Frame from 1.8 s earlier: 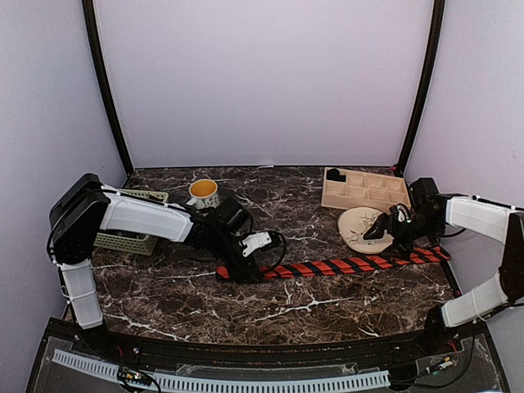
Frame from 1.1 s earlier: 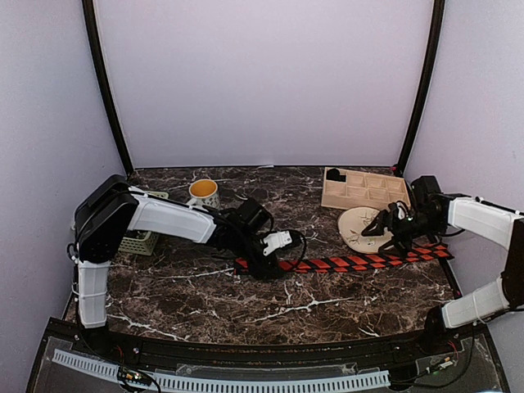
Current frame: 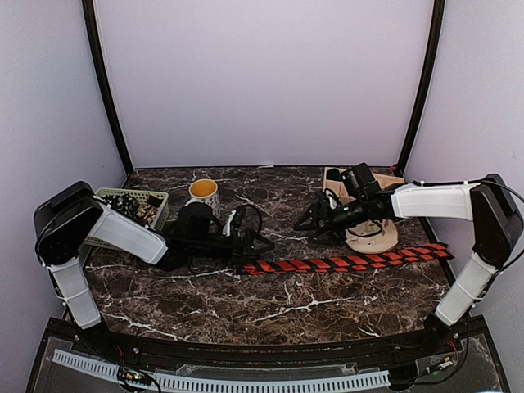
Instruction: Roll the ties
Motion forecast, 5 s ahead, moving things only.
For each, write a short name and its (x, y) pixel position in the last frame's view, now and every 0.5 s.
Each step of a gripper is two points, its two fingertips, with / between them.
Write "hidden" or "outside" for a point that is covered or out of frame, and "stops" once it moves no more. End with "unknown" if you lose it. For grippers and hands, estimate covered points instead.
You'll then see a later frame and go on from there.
robot's left gripper: (259, 256)/(273, 246) (247, 265)/(257, 250) (222, 240)/(236, 230) (220, 273)/(230, 268) (229, 266)/(230, 266) (230, 255)/(231, 254) (235, 252)/(236, 252) (256, 255)/(257, 255) (260, 265)/(263, 264) (264, 266)/(265, 265) (252, 263)/(261, 261)
robot's right gripper: (294, 228)/(309, 240) (294, 228)/(308, 240) (275, 242)/(288, 251) (266, 254)/(273, 259) (264, 266)/(269, 269) (243, 269)/(248, 271) (252, 262)/(261, 265) (265, 251)/(276, 258) (266, 253)/(277, 260) (268, 262)/(277, 267) (270, 265)/(276, 268)

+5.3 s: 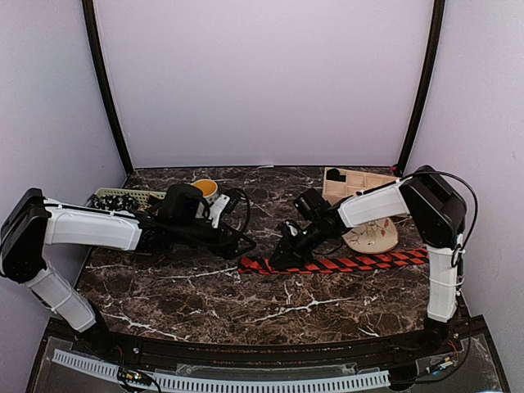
robot's left gripper: (239, 236)/(255, 246) (239, 242)/(250, 266) (254, 253)/(259, 276) (261, 265)/(263, 274) (260, 268)/(262, 276) (254, 266)/(259, 281) (242, 268)/(247, 285) (249, 269)/(251, 278) (260, 262)/(263, 271) (271, 266)/(274, 275) (266, 270)/(269, 278)
robot's right gripper: (270, 264)/(276, 267) (270, 262)/(275, 265) (271, 262)/(276, 265) (264, 257)/(276, 263) (260, 258)/(271, 264) (268, 263)/(269, 264) (273, 266)/(274, 267) (274, 266)/(275, 266) (271, 269)/(271, 269) (270, 270)/(271, 270) (272, 266)/(278, 267)

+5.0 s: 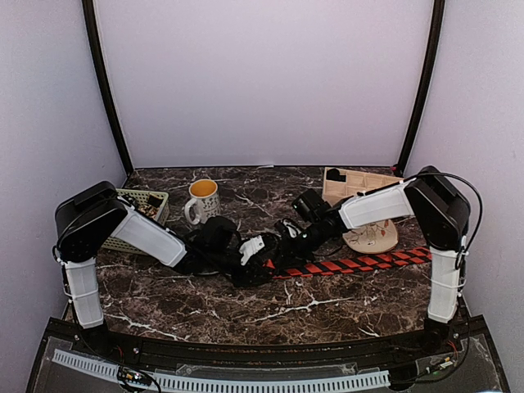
robot's left gripper: (266, 270)/(269, 278) (267, 270)/(269, 278) (266, 270)/(270, 279) (264, 262)/(272, 282) (279, 264)/(284, 276) (266, 271)/(270, 286) (255, 275)/(259, 287) (278, 265)/(281, 276) (277, 270)/(281, 280) (273, 273)/(276, 282) (271, 273)/(274, 282)
robot's right gripper: (272, 265)/(278, 267) (273, 255)/(283, 259) (277, 268)/(279, 268) (282, 266)/(282, 266) (280, 265)/(280, 265) (278, 272)/(278, 272) (280, 274)/(280, 275) (279, 274)/(280, 275) (281, 274)/(281, 274) (280, 271)/(287, 273) (279, 261)/(289, 265)

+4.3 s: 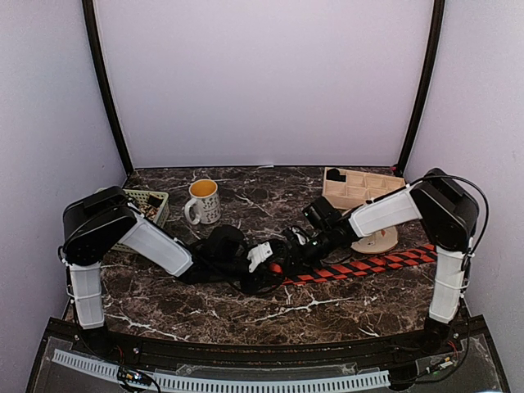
robot's left gripper: (273, 273)/(277, 283) (271, 273)/(274, 282) (271, 273)/(274, 282) (260, 267)/(269, 289) (260, 248)/(273, 277) (269, 268)/(278, 295) (275, 276)/(277, 287) (261, 276)/(265, 293) (261, 277)/(265, 289) (279, 272)/(283, 285) (279, 277)/(281, 285)
robot's right gripper: (280, 274)/(282, 275) (282, 264)/(292, 268) (276, 268)/(282, 271) (281, 274)/(282, 274) (282, 274)/(282, 275) (282, 275)/(283, 275) (281, 275)/(282, 275) (280, 281)/(281, 282) stops

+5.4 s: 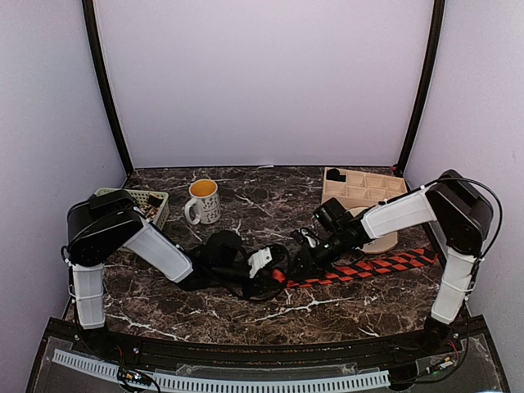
red and black striped tie: (356, 270) (356, 270) (356, 270) (356, 270) (355, 271) (356, 271) (354, 271) (352, 273) stops
robot's left gripper: (278, 278)/(280, 286) (279, 278)/(281, 285) (279, 278)/(281, 286) (266, 271)/(273, 293) (275, 269)/(281, 293) (282, 276)/(285, 289) (265, 278)/(271, 296) (283, 274)/(287, 292) (260, 281)/(263, 301) (263, 282)/(267, 298) (279, 280)/(282, 293)
robot's right gripper: (289, 276)/(295, 278) (285, 272)/(294, 275) (285, 274)/(285, 274) (287, 276)/(288, 276) (288, 276)/(288, 276) (291, 279)/(291, 279) (290, 281)/(291, 281) (290, 282)/(291, 282) (279, 288)/(280, 288) stops

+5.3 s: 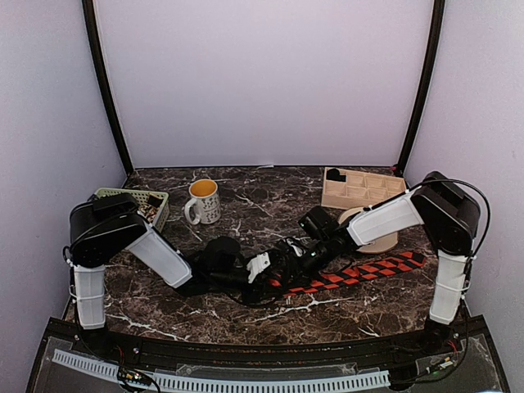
robot's left gripper: (279, 282)/(281, 293) (276, 283)/(279, 293) (276, 283)/(279, 293) (270, 274)/(276, 296) (260, 262)/(273, 289) (280, 274)/(287, 295) (273, 281)/(276, 292) (270, 281)/(272, 292) (271, 282)/(272, 292) (266, 273)/(274, 300) (285, 276)/(292, 296)
robot's right gripper: (280, 289)/(281, 289) (286, 277)/(295, 281) (277, 281)/(282, 283) (282, 284)/(283, 284) (291, 284)/(292, 284) (293, 285)/(294, 285) (284, 280)/(292, 283) (272, 276)/(281, 279) (274, 281)/(275, 282) (288, 285)/(289, 285) (294, 285)/(294, 285)

